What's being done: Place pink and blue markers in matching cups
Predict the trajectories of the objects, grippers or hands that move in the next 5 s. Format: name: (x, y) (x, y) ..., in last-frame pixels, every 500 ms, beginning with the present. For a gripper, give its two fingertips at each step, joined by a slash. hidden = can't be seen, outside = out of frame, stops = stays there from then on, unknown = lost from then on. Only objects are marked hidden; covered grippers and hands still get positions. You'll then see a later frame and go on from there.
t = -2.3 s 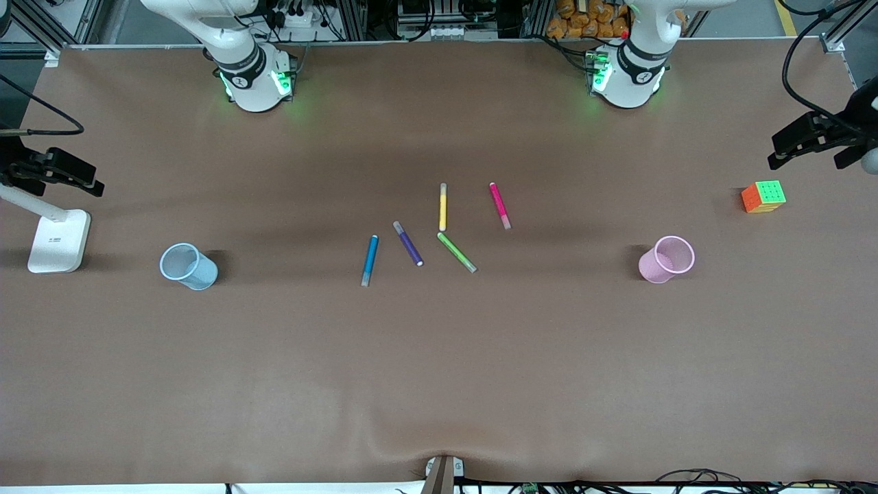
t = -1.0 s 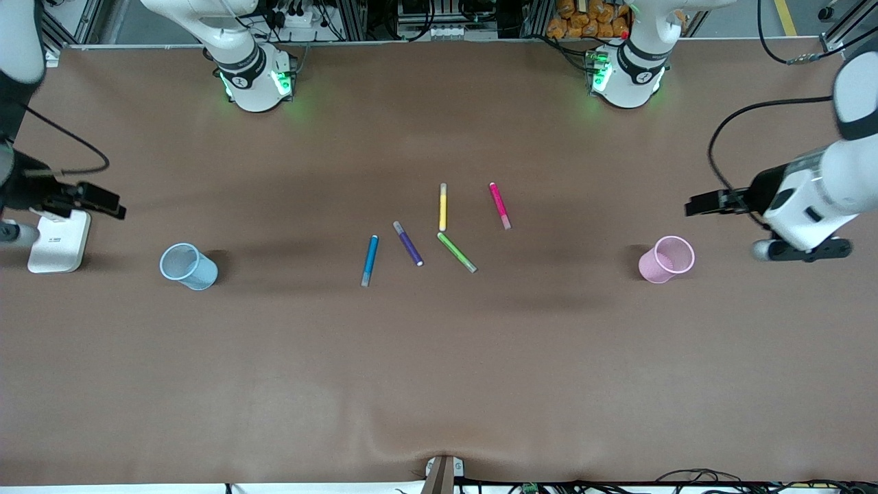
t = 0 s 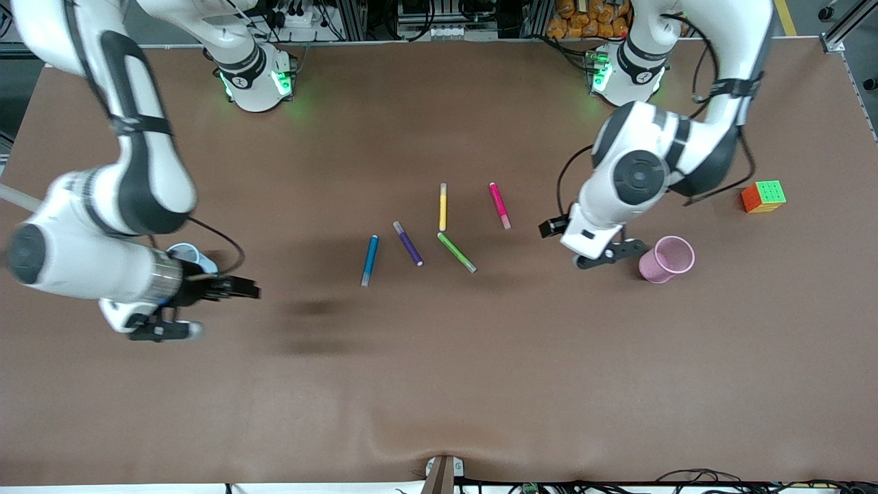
blue marker: (369, 259) (369, 259) (369, 259) (369, 259) (369, 259) (369, 259) (369, 259) (369, 259) (369, 259) (368, 259) (349, 269)
pink marker: (499, 204) (499, 204) (499, 204) (499, 204) (498, 207) (520, 223) hidden hidden (678, 257) stops
robot's left gripper: (552, 233)/(591, 221) (527, 229)/(560, 216) (504, 233)/(531, 221) (500, 230)/(519, 221) (503, 225)/(509, 223) (523, 248)/(529, 245) (577, 275)/(583, 272) (645, 284)/(653, 281) (671, 283)/(679, 282) (690, 283)/(698, 283) (688, 284)/(696, 284)
robot's right gripper: (223, 298)/(260, 295) (268, 295)/(305, 295) (309, 282)/(345, 280) (312, 278)/(349, 275) (313, 277)/(352, 275) (331, 270)/(369, 271) (332, 279)/(368, 277) (353, 270)/(388, 270) (350, 271)/(385, 271) (357, 274)/(378, 274) (360, 279)/(366, 279)

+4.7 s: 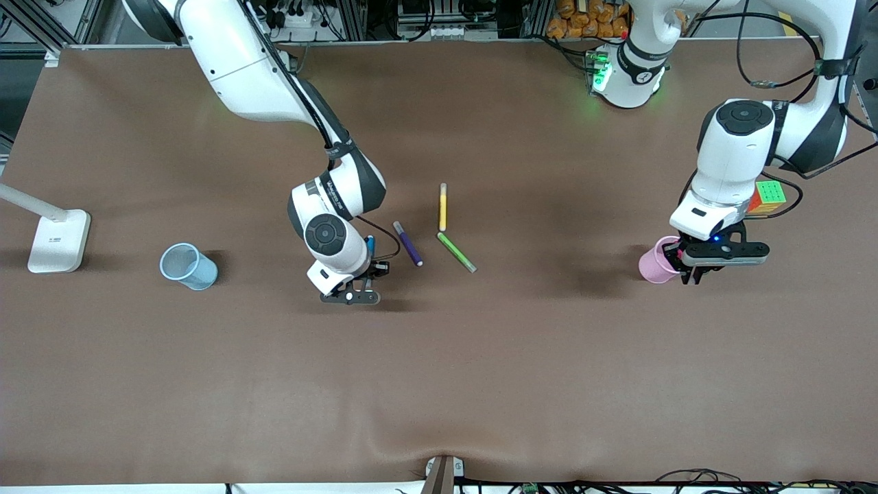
blue marker: (368, 259) (332, 277) (231, 295) (204, 281) (178, 267) (184, 269) stops
robot's left gripper: (688, 282)/(697, 282) (685, 286)/(692, 286) (679, 287)/(692, 287) (676, 295)/(720, 294) (674, 301)/(723, 297) (668, 293)/(717, 285) (689, 242)/(741, 237) (718, 179)/(773, 177) (738, 136)/(797, 139) (756, 147)/(817, 152) (780, 164)/(840, 166)
robot's right gripper: (364, 275)/(372, 275) (332, 295)/(338, 294) (251, 318)/(258, 314) (183, 307)/(187, 300) (192, 268)/(192, 261) (195, 260)/(195, 252) (175, 277)/(178, 240) (124, 284)/(138, 243) (101, 278)/(124, 241) (67, 256)/(111, 234) (44, 189)/(92, 188)

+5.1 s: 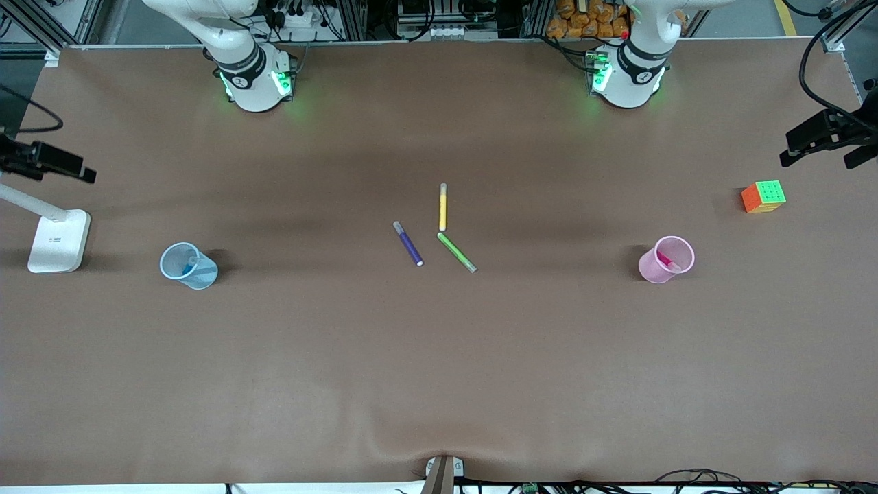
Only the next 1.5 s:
robot's right gripper: (46, 177)/(94, 178) (63, 152)/(113, 153) (55, 160)/(113, 161) (50, 173)/(105, 175)

